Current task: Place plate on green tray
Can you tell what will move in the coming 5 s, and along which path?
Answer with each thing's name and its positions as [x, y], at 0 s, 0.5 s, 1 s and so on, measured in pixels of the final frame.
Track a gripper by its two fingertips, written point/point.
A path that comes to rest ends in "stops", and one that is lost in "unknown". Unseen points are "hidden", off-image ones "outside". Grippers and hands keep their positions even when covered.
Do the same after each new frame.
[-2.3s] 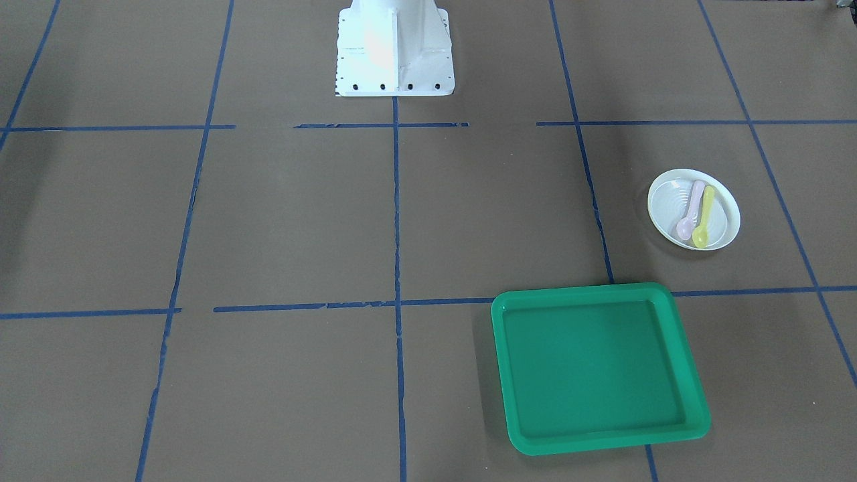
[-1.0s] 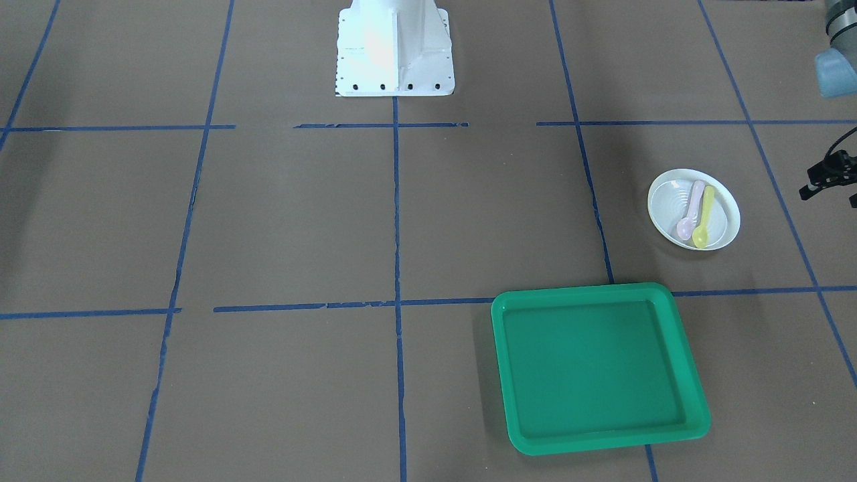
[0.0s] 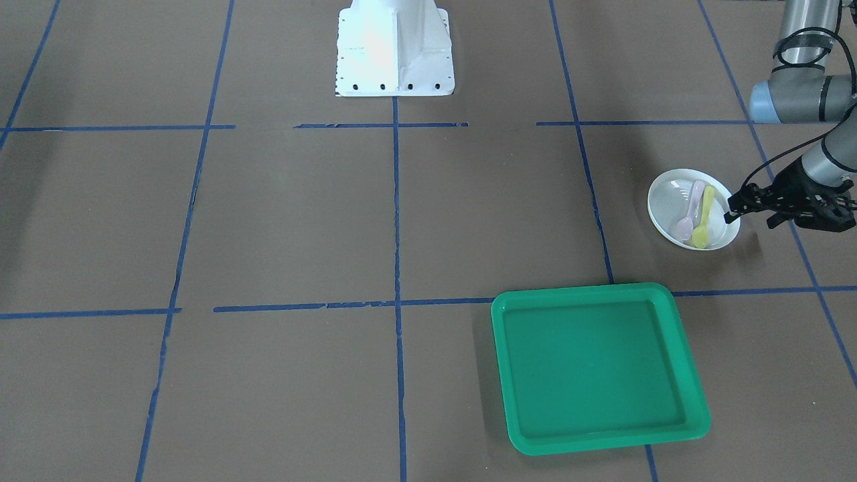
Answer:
white plate: [694, 210] [695, 210] [691, 209] [688, 200] [690, 200] [691, 222] [669, 268] [638, 313] [607, 359] [595, 371] [591, 374]
pink plastic spoon: [690, 212] [691, 212] [687, 212] [683, 204] [685, 204] [685, 227] [664, 272] [633, 319] [602, 366] [589, 377] [584, 379]
yellow plastic spoon: [703, 218] [704, 218] [701, 217] [699, 208] [702, 207] [704, 227] [684, 271] [652, 315] [621, 358] [609, 371] [604, 374]
robot's left gripper: [764, 225]/[724, 220] [747, 225]/[717, 220] [730, 224]/[727, 223] [725, 206]/[723, 206] [738, 190]/[737, 190] [738, 210]/[737, 210] [710, 260]/[709, 260] [667, 311]/[666, 311] [635, 339]/[634, 340] [632, 341]/[630, 342] [646, 326]/[624, 343]

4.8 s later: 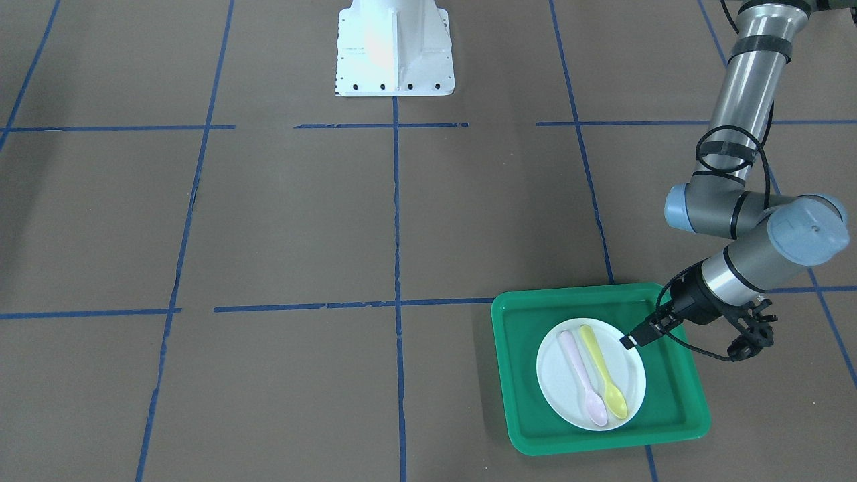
robot's left gripper: [641, 331]/[624, 344] [658, 314]/[630, 329] [711, 289]/[670, 294] [803, 260]/[745, 254] outside/[839, 231] outside outside outside stops

